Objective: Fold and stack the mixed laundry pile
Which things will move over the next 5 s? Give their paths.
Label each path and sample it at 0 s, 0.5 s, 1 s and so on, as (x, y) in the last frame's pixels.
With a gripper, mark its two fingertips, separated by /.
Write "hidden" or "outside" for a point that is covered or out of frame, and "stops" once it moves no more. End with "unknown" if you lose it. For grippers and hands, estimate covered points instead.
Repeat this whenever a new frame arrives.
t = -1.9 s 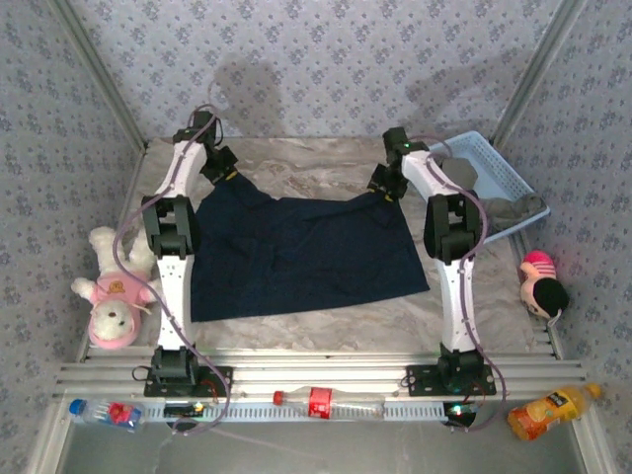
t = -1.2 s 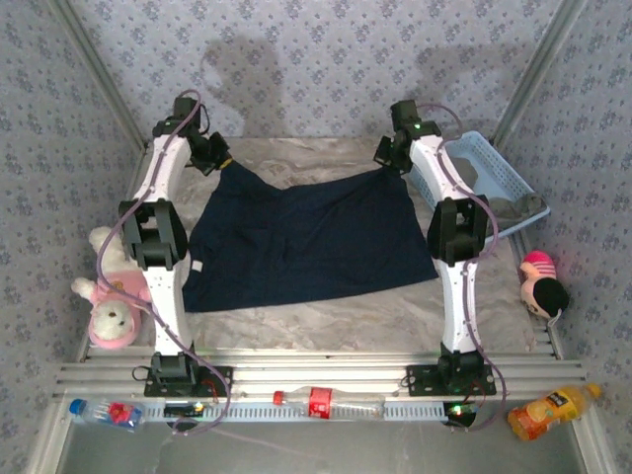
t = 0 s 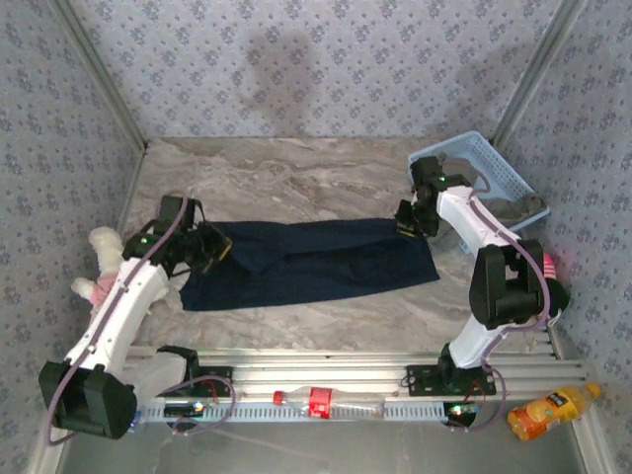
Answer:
robot's left gripper: (226, 248)/(227, 246) (219, 257)/(236, 232) (231, 251)/(242, 239) (220, 249)/(229, 240) (217, 246)/(227, 238) (217, 247)/(227, 238) (216, 247)/(226, 239) (223, 234)/(240, 224) (278, 266)/(291, 264) (273, 277)/(286, 276) (273, 277)/(286, 276)
robot's right gripper: (404, 230)/(405, 231) (404, 231)/(418, 236) (392, 216)/(407, 219) (416, 217)/(416, 217) (387, 214)/(399, 217) (389, 223)/(389, 223) (420, 227)/(422, 228) (405, 224)/(421, 230) (393, 233)/(405, 238) (396, 199)/(397, 200) (386, 234)/(403, 242)

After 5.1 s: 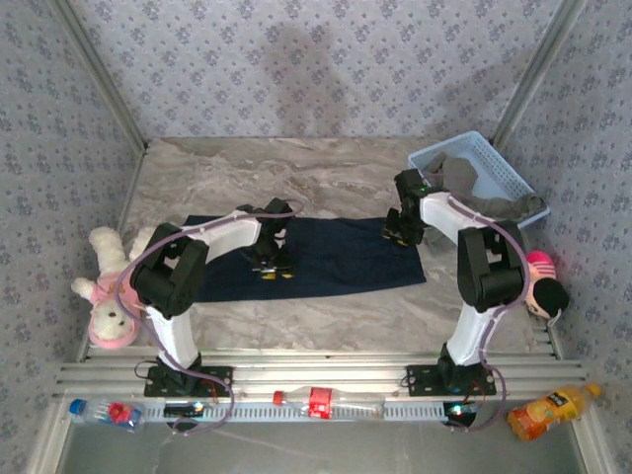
robot's left gripper: (273, 277)/(286, 276) (273, 259)/(298, 254) (229, 256)/(254, 247) (246, 267)/(262, 267) (254, 256)/(254, 256) (234, 252)/(265, 251) (217, 289)/(237, 281) (230, 283)/(238, 279) (224, 278)/(225, 277) (222, 285)/(237, 278) (235, 288)/(235, 288)
robot's right gripper: (388, 235)/(398, 240) (387, 217)/(403, 223) (381, 223)/(404, 229) (381, 233)/(403, 238) (381, 234)/(404, 240) (381, 235)/(403, 241) (380, 236)/(402, 241) (379, 233)/(401, 238) (379, 233)/(401, 239) (342, 242)/(363, 244) (337, 241)/(359, 242)

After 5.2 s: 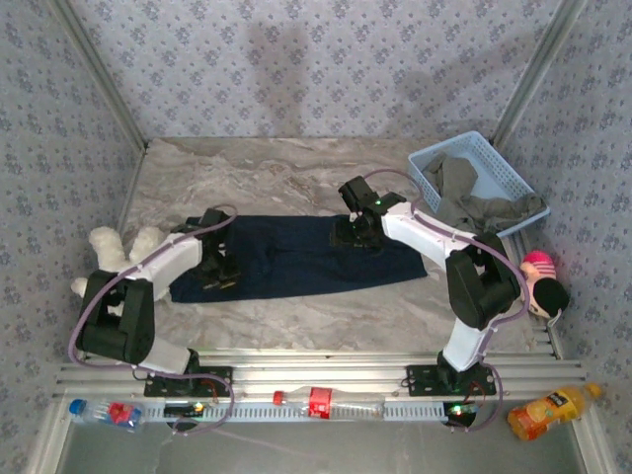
robot's left gripper: (229, 283)/(229, 283) (212, 281)/(212, 281) (226, 285)/(244, 278) (224, 295)/(235, 290) (223, 285)/(224, 284) (209, 281)/(210, 280) (214, 270)/(214, 269) (214, 275)/(215, 274) (214, 277)/(215, 277) (214, 279)/(215, 278) (204, 301)/(225, 285)
robot's right gripper: (338, 241)/(359, 243) (338, 242)/(360, 243) (311, 245)/(330, 244) (279, 249)/(297, 247) (279, 250)/(298, 248) (278, 251)/(292, 249) (250, 259)/(263, 256) (260, 259)/(267, 258) (254, 259)/(263, 258) (269, 258)/(269, 258) (281, 261)/(294, 261)

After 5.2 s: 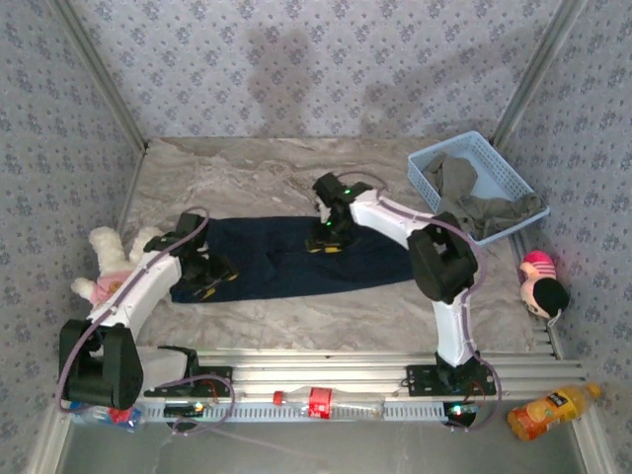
navy blue T-shirt: (294, 256) (295, 254) (318, 237) (318, 233) (318, 233) (308, 235) stops
robot's left gripper: (214, 290)/(231, 277) (242, 278)/(250, 273) (259, 206)/(268, 201) (262, 189)/(281, 181) (292, 230)/(310, 221) (291, 220)/(311, 214) (272, 226)/(295, 219) (284, 282)/(301, 278) (281, 282)/(298, 277) (281, 281)/(302, 277) (274, 281)/(296, 276)
robot's right gripper: (313, 249)/(327, 250) (360, 238)/(372, 238) (347, 268)/(361, 269) (333, 241)/(345, 243) (349, 259)/(361, 260) (318, 281)/(330, 280) (332, 284)/(346, 282) (340, 317)/(351, 313) (346, 315)/(347, 315) (361, 323)/(365, 323) (341, 300)/(356, 297)

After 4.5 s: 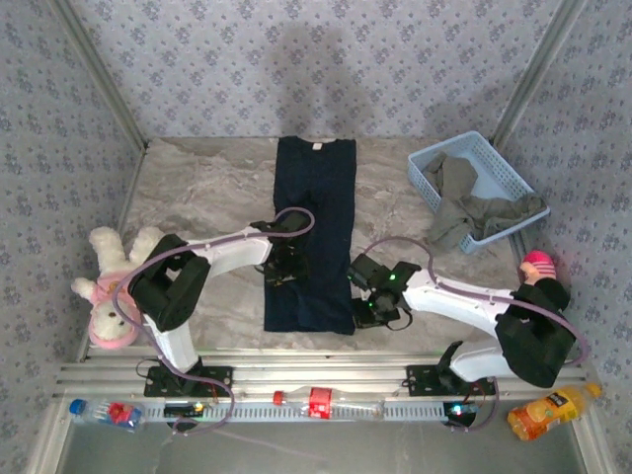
navy blue T-shirt: (312, 237) (310, 239) (310, 239) (310, 239) (310, 239) (310, 239) (310, 239) (310, 239) (310, 239) (311, 222) (312, 205)
robot's left gripper: (281, 281)/(302, 277) (274, 281)/(295, 276) (290, 310)/(309, 307) (316, 296)/(326, 294) (272, 312)/(296, 305) (306, 303)/(307, 303) (290, 295)/(319, 286) (248, 333)/(269, 320) (266, 332)/(267, 332) (278, 278)/(279, 278) (281, 215)/(281, 215)
robot's right gripper: (361, 323)/(366, 322) (341, 300)/(356, 297) (353, 281)/(365, 283) (366, 280)/(378, 282) (361, 288)/(373, 289) (355, 290)/(366, 290) (350, 301)/(368, 302) (336, 322)/(353, 324) (345, 323)/(351, 324) (330, 286)/(330, 286) (341, 212)/(343, 213)

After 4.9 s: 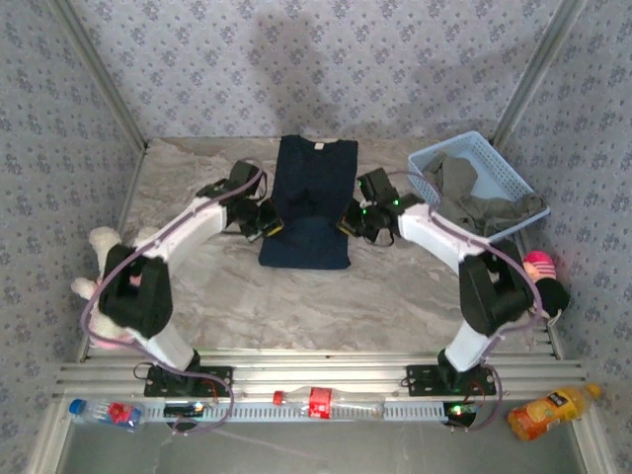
navy blue T-shirt: (312, 205) (312, 204) (313, 206) (315, 222) (318, 238) (320, 249) (319, 252) (319, 256) (321, 247) (323, 222) (326, 219)
robot's left gripper: (278, 229)/(278, 228) (272, 205)/(296, 190) (288, 243)/(289, 243) (293, 286)/(294, 286) (269, 296)/(292, 288) (264, 312)/(282, 305) (283, 304)/(285, 303) (270, 317)/(271, 317) (271, 269)/(272, 269) (284, 179)/(304, 166) (286, 193)/(313, 180)
robot's right gripper: (342, 227)/(342, 227) (342, 192)/(355, 203) (333, 235)/(337, 238) (333, 273)/(344, 276) (344, 292)/(363, 296) (342, 304)/(364, 310) (348, 305)/(351, 305) (353, 316)/(353, 316) (357, 279)/(357, 279) (363, 179)/(376, 196) (363, 185)/(378, 197)

